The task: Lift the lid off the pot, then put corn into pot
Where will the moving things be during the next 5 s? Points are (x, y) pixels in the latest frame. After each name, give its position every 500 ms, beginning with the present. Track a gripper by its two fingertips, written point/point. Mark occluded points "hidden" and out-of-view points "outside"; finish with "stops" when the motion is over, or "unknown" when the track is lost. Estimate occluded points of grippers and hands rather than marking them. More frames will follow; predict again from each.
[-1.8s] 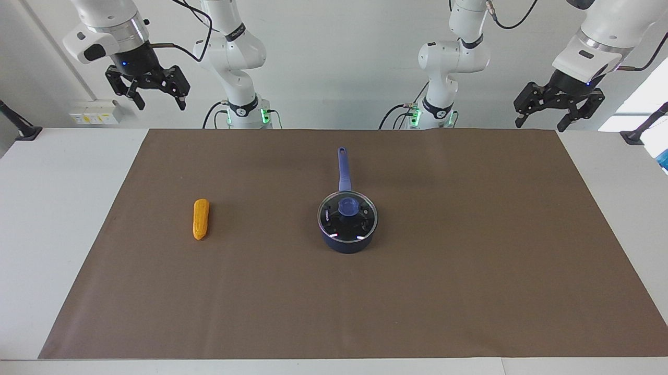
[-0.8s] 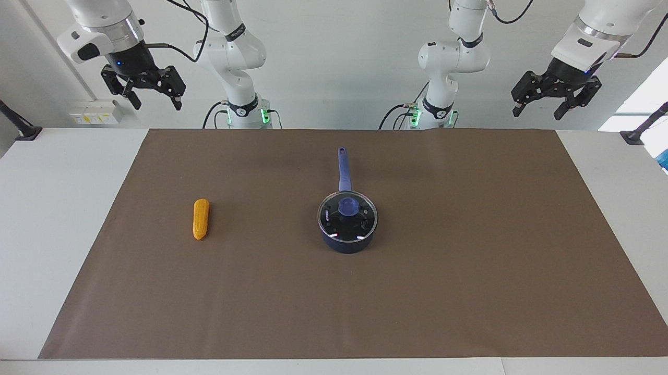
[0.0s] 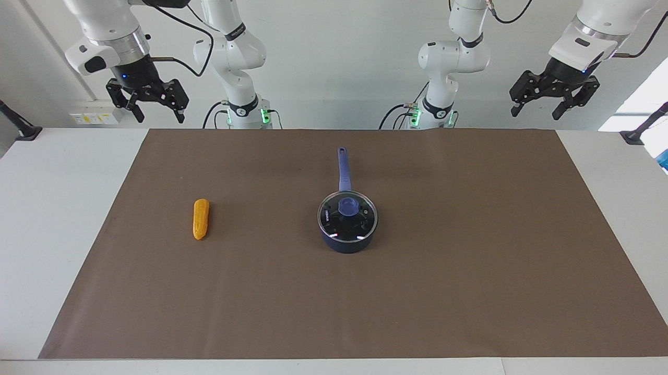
yellow corn cob: (200, 219) (200, 219) (200, 219) (200, 219) (200, 219) (200, 219) (193, 211) (182, 199) (173, 190) (176, 186) (181, 180)
robot's left gripper: (517, 114)/(555, 116) (514, 113)/(552, 116) (483, 119)/(523, 123) (420, 140)/(457, 144) (371, 168)/(405, 170) (344, 191)/(376, 191) (332, 204)/(362, 205) (331, 207)/(360, 208) (338, 211)/(358, 211) (339, 211)/(358, 211) (343, 204)/(363, 204)
robot's right gripper: (143, 120)/(180, 121) (152, 147)/(188, 147) (172, 208)/(204, 209) (182, 210)/(210, 212) (185, 217)/(213, 219) (192, 219)/(209, 219) (188, 226)/(201, 226) (174, 200)/(187, 201) (171, 186)/(185, 188) (174, 183)/(187, 185) (178, 176)/(191, 178)

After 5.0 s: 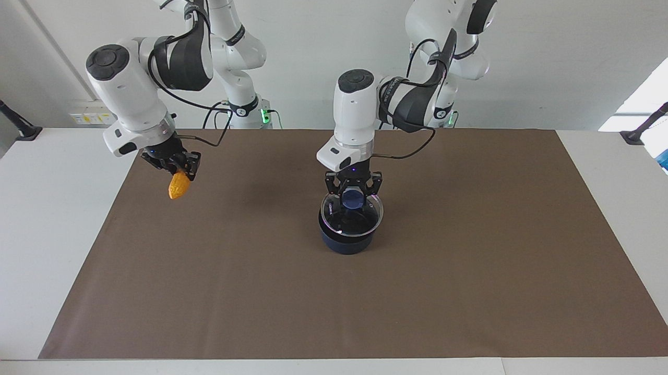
yellow corn cob: (182, 180) (220, 177) (270, 185) (317, 204) (340, 213) (344, 213) (344, 215) (345, 220) stops
glass lid with blue knob: (352, 210) (388, 218) (431, 226) (475, 228) (500, 225) (501, 224) (497, 223) stops
robot's left gripper: (343, 203)/(363, 203) (371, 199)/(392, 199) (422, 223)/(443, 223) (472, 220)/(493, 223) (500, 219)/(520, 221) (498, 219)/(517, 222) (495, 219)/(514, 221) (493, 218)/(515, 221) (500, 213)/(532, 217) (512, 173)/(549, 179) (517, 134)/(558, 140)
robot's right gripper: (178, 176)/(192, 177) (213, 168)/(226, 171) (265, 180)/(276, 183) (316, 206)/(326, 210) (339, 211)/(350, 215) (341, 212)/(352, 214) (339, 215)/(350, 215) (337, 214)/(357, 214) (326, 210)/(356, 209) (277, 197)/(307, 199) (221, 166)/(254, 168)

